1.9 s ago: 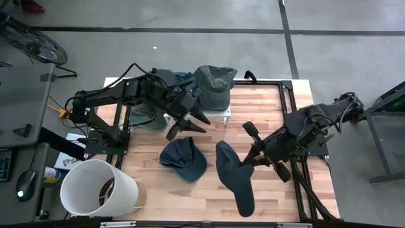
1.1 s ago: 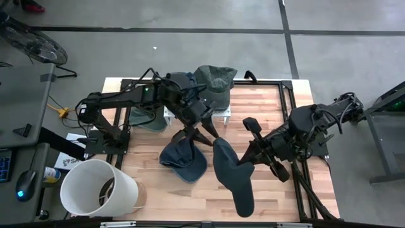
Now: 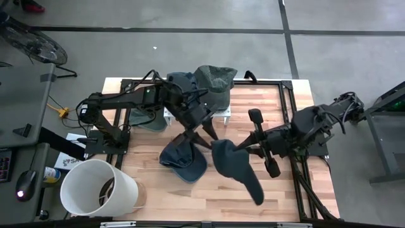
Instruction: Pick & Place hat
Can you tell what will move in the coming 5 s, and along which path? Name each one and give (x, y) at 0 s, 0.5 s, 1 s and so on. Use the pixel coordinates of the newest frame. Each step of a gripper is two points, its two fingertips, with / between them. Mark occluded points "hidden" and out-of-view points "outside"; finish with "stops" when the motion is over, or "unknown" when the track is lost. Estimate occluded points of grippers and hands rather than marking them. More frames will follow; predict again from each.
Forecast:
dark blue baseball cap: (235, 167) (236, 165) (235, 162) (233, 160) (233, 153) (233, 142) (223, 131) (207, 117) (192, 104) (177, 90) (177, 90)
robot's left gripper: (219, 142)/(212, 149) (223, 138)/(211, 151) (223, 138)/(211, 151) (220, 141)/(215, 147) (220, 138)/(219, 139) (217, 129)/(216, 131) (210, 119)/(209, 121) (191, 99)/(191, 100) (177, 81)/(178, 82) (172, 77)/(173, 78) (173, 77)/(174, 78)
robot's right gripper: (234, 152)/(234, 152) (234, 153)/(234, 153) (235, 149)/(235, 149) (235, 144)/(235, 144) (235, 135)/(234, 133) (240, 129)/(239, 118) (243, 123)/(244, 110) (256, 100)/(261, 90) (262, 89)/(266, 80) (260, 85)/(264, 75) (260, 80)/(265, 71)

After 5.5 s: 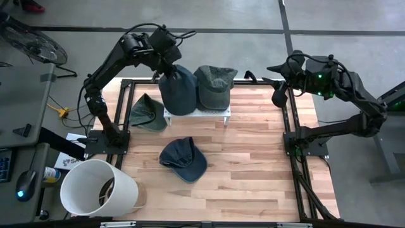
robot's left gripper: (177, 71)/(177, 72) (181, 69)/(182, 70) (183, 68)/(184, 70) (178, 63)/(183, 69) (167, 53)/(176, 61) (149, 53)/(160, 56) (146, 53)/(155, 53) (149, 58)/(157, 58) (141, 83)/(149, 82) (145, 104)/(151, 100) (140, 102)/(147, 96)
robot's right gripper: (261, 79)/(265, 70) (261, 78)/(265, 70) (261, 80)/(266, 71) (261, 81)/(265, 73) (261, 82)/(265, 73) (262, 84)/(266, 75) (266, 84)/(270, 76) (268, 87)/(272, 79) stops

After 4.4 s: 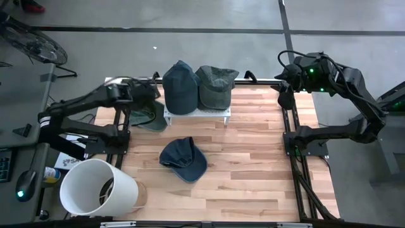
green baseball cap: (147, 114) (147, 114) (147, 114) (147, 114) (147, 114) (147, 115) (147, 117) (147, 116) (144, 105) (140, 91) (142, 67)
robot's left gripper: (145, 100)/(152, 96) (142, 104)/(149, 98) (139, 98)/(147, 89) (142, 98)/(150, 89) (143, 99)/(150, 91) (145, 99)/(150, 94) (148, 98)/(148, 98) (145, 97)/(145, 97) (141, 92)/(141, 91) (136, 79)/(136, 79) (132, 54)/(133, 54)

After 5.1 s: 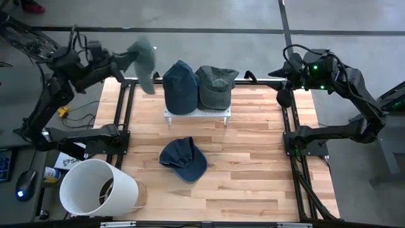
green baseball cap: (143, 62) (184, 77) (190, 101) (193, 111) (194, 111) (195, 111) (195, 111) (199, 107) (210, 100) (220, 92) (226, 86)
robot's left gripper: (139, 52)/(139, 52) (177, 65)/(177, 65) (187, 91)/(187, 91) (194, 102)/(194, 102) (195, 101)/(195, 101) (195, 101)/(195, 101) (195, 100)/(195, 100) (196, 96)/(196, 97) (191, 74)/(195, 81) (180, 55)/(188, 63) (180, 55)/(188, 63)
robot's right gripper: (264, 84)/(267, 76) (254, 77)/(255, 66) (232, 86)/(230, 76) (224, 100)/(218, 92) (218, 91)/(214, 82) (217, 98)/(212, 91) (217, 98)/(213, 93) (217, 97)/(216, 96) (231, 94)/(230, 93) (229, 87)/(229, 86) (232, 72)/(232, 72)

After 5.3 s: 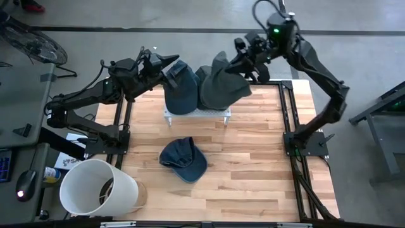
green baseball cap: (224, 84) (218, 89) (216, 85) (219, 86) (222, 92) (225, 107) (225, 105) (224, 102) (220, 96) (214, 87) (213, 84)
robot's left gripper: (179, 55)/(187, 64) (185, 67)/(189, 78) (187, 73)/(190, 83) (187, 74)/(190, 84) (198, 74)/(201, 86) (208, 81)/(211, 94) (211, 78)/(218, 95) (213, 81)/(216, 87) (215, 85)/(215, 85) (210, 79)/(210, 79) (209, 75)/(209, 75)
robot's right gripper: (225, 70)/(225, 69) (216, 73)/(215, 73) (215, 74)/(215, 74) (218, 72)/(218, 72) (223, 81)/(222, 80) (226, 92)/(225, 91) (224, 91)/(224, 90) (223, 89)/(222, 88) (221, 84)/(219, 80) (230, 69)/(230, 63) (225, 74)/(226, 66)

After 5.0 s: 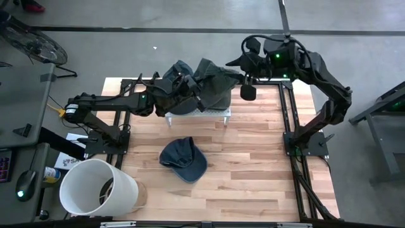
robot's left gripper: (209, 75)/(209, 75) (209, 75)/(209, 75) (210, 75)/(210, 75) (210, 76)/(210, 76) (209, 74)/(211, 77) (199, 68)/(204, 76) (184, 61)/(191, 69) stops
robot's right gripper: (225, 74)/(226, 66) (218, 77)/(221, 64) (219, 74)/(221, 65) (219, 71)/(219, 69) (221, 69)/(221, 68) (226, 63)/(226, 62) (226, 65)/(227, 64) (222, 69)/(223, 68) (222, 68)/(222, 67) (222, 66)/(222, 65) (219, 65)/(220, 64)

